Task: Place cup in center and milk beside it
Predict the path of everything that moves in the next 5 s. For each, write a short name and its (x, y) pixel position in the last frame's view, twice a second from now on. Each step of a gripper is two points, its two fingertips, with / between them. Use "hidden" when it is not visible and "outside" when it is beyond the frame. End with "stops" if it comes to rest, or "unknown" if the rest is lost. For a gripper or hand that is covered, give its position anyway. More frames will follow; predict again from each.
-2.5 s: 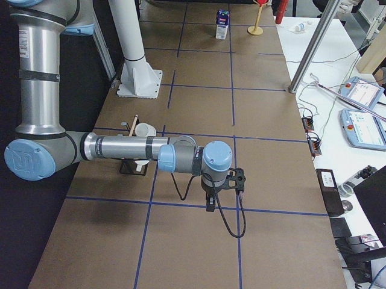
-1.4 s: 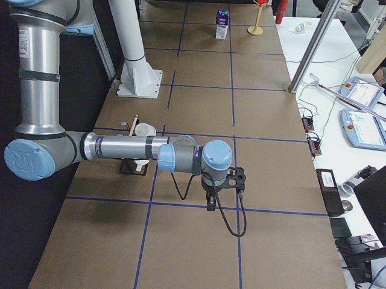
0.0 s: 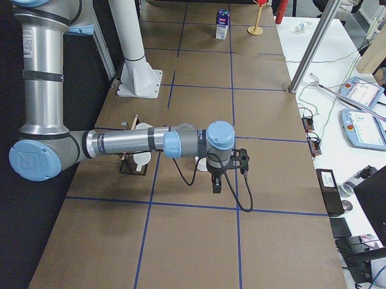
white cup: (204, 161) (204, 161) (204, 161) (204, 161) (204, 161) (207, 151) (211, 131) (215, 111) (216, 101) (217, 90) (218, 86)
robot's right gripper: (215, 168)/(216, 189) (210, 154)/(209, 172) (204, 154)/(202, 171) (206, 157)/(204, 173) (204, 159)/(204, 172) (205, 163)/(205, 164) (211, 145)/(210, 146) (213, 114)/(212, 115) (216, 95)/(216, 95) (215, 90)/(215, 90) (216, 87)/(215, 88)

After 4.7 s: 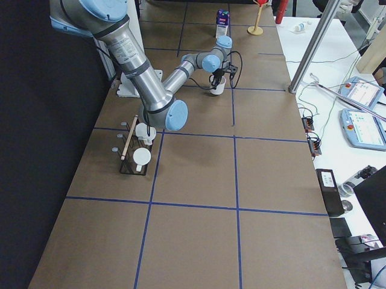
robot's left gripper: outside outside outside outside outside/(221, 1) (225, 1)/(221, 6) (228, 3)/(225, 8) (229, 5)/(226, 10) (229, 6)/(227, 11) (229, 9)/(227, 14) (229, 11)/(227, 16)
robot's right gripper: (215, 88)/(214, 89) (216, 87)/(216, 88) (216, 83)/(215, 88) (222, 76)/(218, 87) (230, 80)/(225, 91) (233, 83)/(229, 95) (236, 87)/(233, 99) (238, 89)/(236, 102) (240, 90)/(237, 103) (242, 92)/(240, 105) (242, 92)/(240, 106)

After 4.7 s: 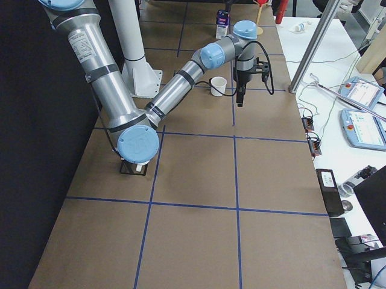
blue and white milk carton: (222, 25) (222, 25) (222, 25) (222, 27) (222, 31) (222, 34) (222, 47) (220, 59) (219, 64) (219, 66) (218, 69)
robot's left gripper: (229, 11)/(227, 16) (228, 11)/(227, 16) (227, 14)/(225, 18) (225, 14)/(224, 16) (226, 8)/(225, 10) (228, 18)/(228, 20) (227, 40)/(228, 42) (224, 49)/(225, 52) (223, 54)/(223, 57) (222, 58)/(223, 61) (222, 58)/(223, 62)
robot's right gripper: (242, 92)/(240, 106) (242, 92)/(240, 106) (242, 92)/(239, 106) (242, 92)/(239, 106) (236, 103)/(236, 117) (227, 133)/(230, 149) (220, 146)/(224, 164) stops

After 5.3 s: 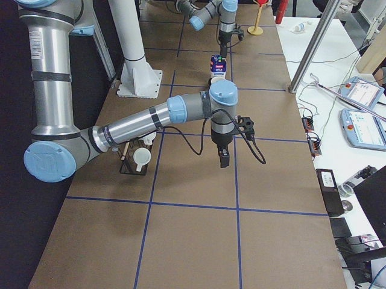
robot's left gripper: (222, 55)/(223, 62) (223, 53)/(224, 60) (225, 35)/(225, 42) (224, 14)/(221, 20) outside/(219, 1) outside outside outside outside stops
robot's right gripper: (220, 148)/(223, 166) (220, 148)/(224, 166) (219, 151)/(223, 169) (219, 151)/(223, 170) (217, 155)/(220, 174) (208, 165)/(210, 185) (200, 180)/(201, 201) (203, 182)/(203, 204) (210, 185)/(210, 207) stops

